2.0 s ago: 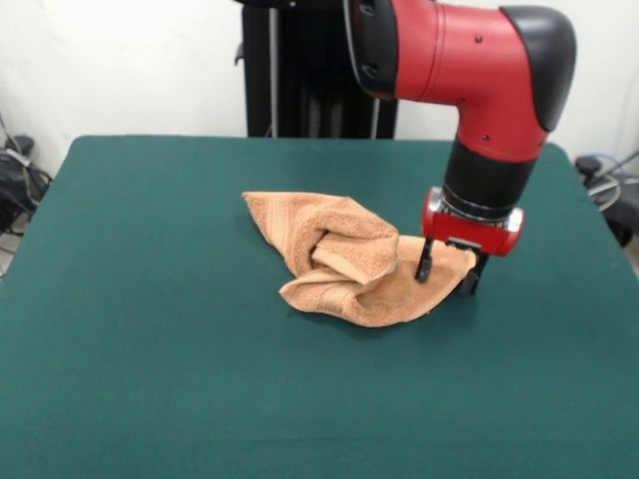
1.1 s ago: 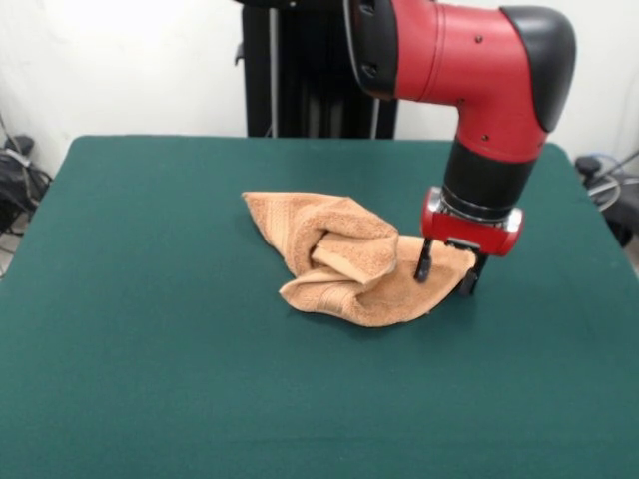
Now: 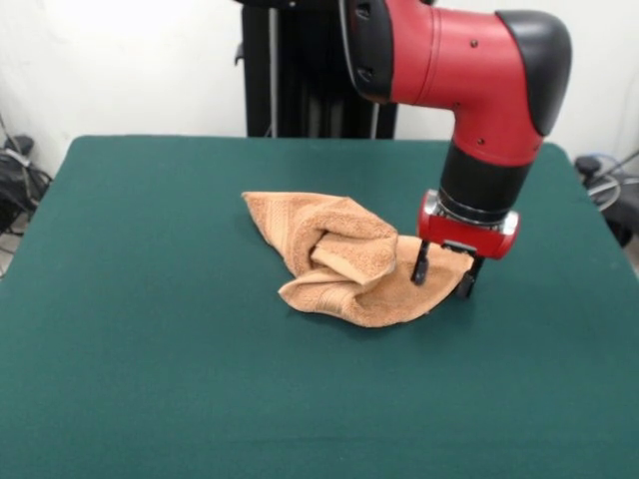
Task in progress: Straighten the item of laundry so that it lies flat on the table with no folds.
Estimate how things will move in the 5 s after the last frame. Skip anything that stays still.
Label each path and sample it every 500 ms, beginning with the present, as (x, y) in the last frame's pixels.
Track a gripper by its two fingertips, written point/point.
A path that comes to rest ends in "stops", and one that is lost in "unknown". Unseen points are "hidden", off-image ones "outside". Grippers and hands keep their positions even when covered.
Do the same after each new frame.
gripper: (460, 295)/(426, 286) (460, 295)/(426, 286) (460, 295)/(426, 286) (460, 295)/(426, 286) (460, 295)/(426, 286) (460, 297)/(426, 288) (459, 304)/(425, 295) (457, 306)/(423, 296) stops

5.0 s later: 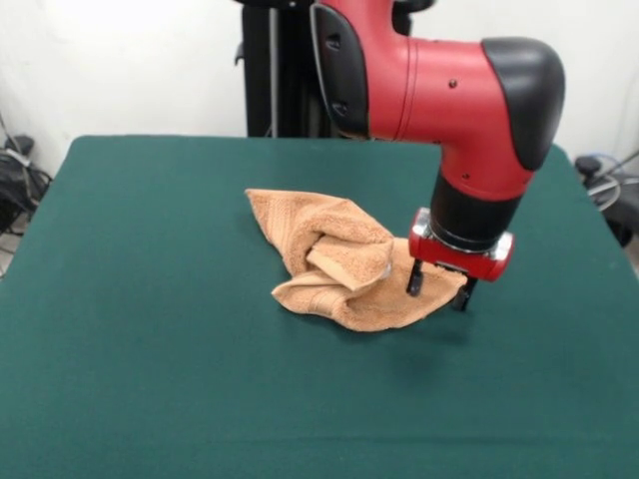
gripper: (455, 308)/(420, 298) (455, 308)/(420, 298) (455, 308)/(420, 298) (448, 310)/(413, 300) (431, 314)/(396, 304) (430, 314)/(396, 305) (430, 314)/(395, 305) (429, 314)/(395, 305) (419, 296)/(385, 286) (418, 269)/(381, 259) (419, 247)/(379, 238)

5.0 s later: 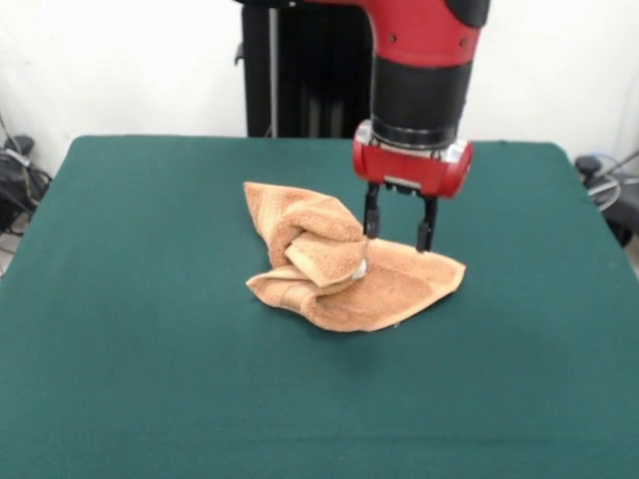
gripper: (419, 251)/(380, 242) (404, 228)/(365, 219) (368, 215)/(332, 205) (352, 208)/(318, 200) (348, 208)/(314, 200) (349, 211)/(316, 205) (353, 212)/(320, 207) (372, 210)/(338, 206) (367, 199)/(331, 194) (360, 194)/(324, 190) (329, 194)/(294, 188)

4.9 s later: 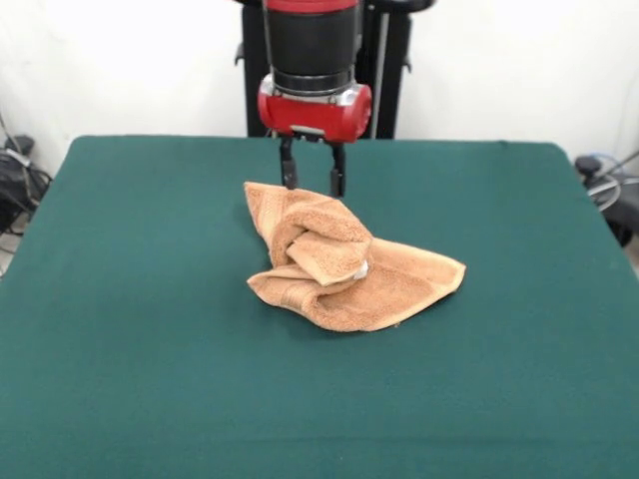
gripper: (333, 194)/(298, 188) (310, 192)/(275, 186) (323, 201)/(288, 196) (363, 220)/(330, 216) (361, 231)/(328, 226) (360, 231)/(328, 226) (340, 228)/(340, 228) (340, 228)/(340, 228) (340, 227)/(340, 227) (341, 233)/(341, 233) (338, 235)/(338, 235)

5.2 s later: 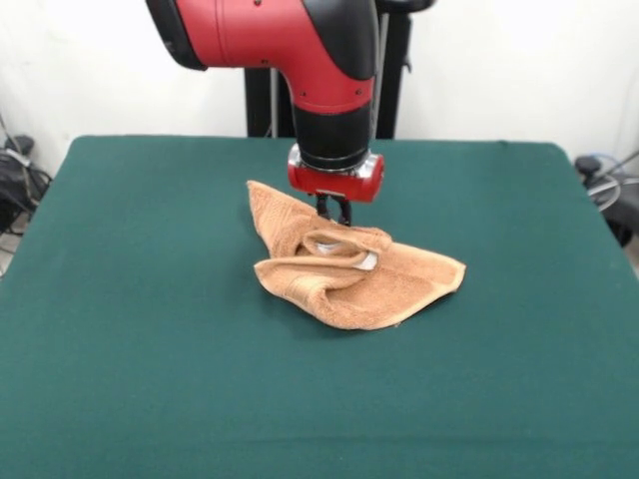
gripper: (344, 236)/(333, 234) (355, 238)/(324, 233) (353, 236)/(323, 231) (343, 227)/(311, 222) (327, 215)/(292, 209) (317, 206)/(281, 199) (309, 220)/(275, 213) (324, 232)/(292, 226) (323, 249)/(292, 243) (315, 267)/(285, 261) (301, 265)/(300, 265)

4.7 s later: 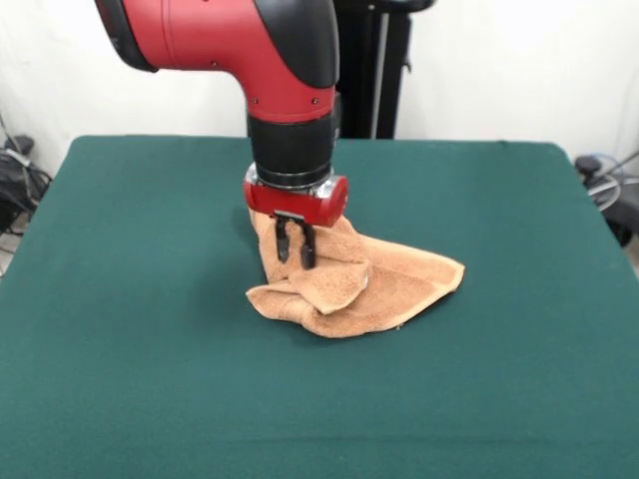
orange towel: (340, 269) (342, 269) (345, 268) (348, 260) (347, 253) (338, 241) (326, 223) (325, 203) (323, 180) (322, 163) (329, 154)
gripper: (310, 267)/(289, 262) (301, 265)/(300, 265) (308, 264)/(307, 264) (316, 248)/(315, 247) (308, 231)/(307, 231) (300, 211)/(299, 210) (294, 185)/(293, 185) (299, 161)/(298, 161) (309, 137)/(308, 137) (304, 118)/(303, 118) (321, 114)/(321, 113)

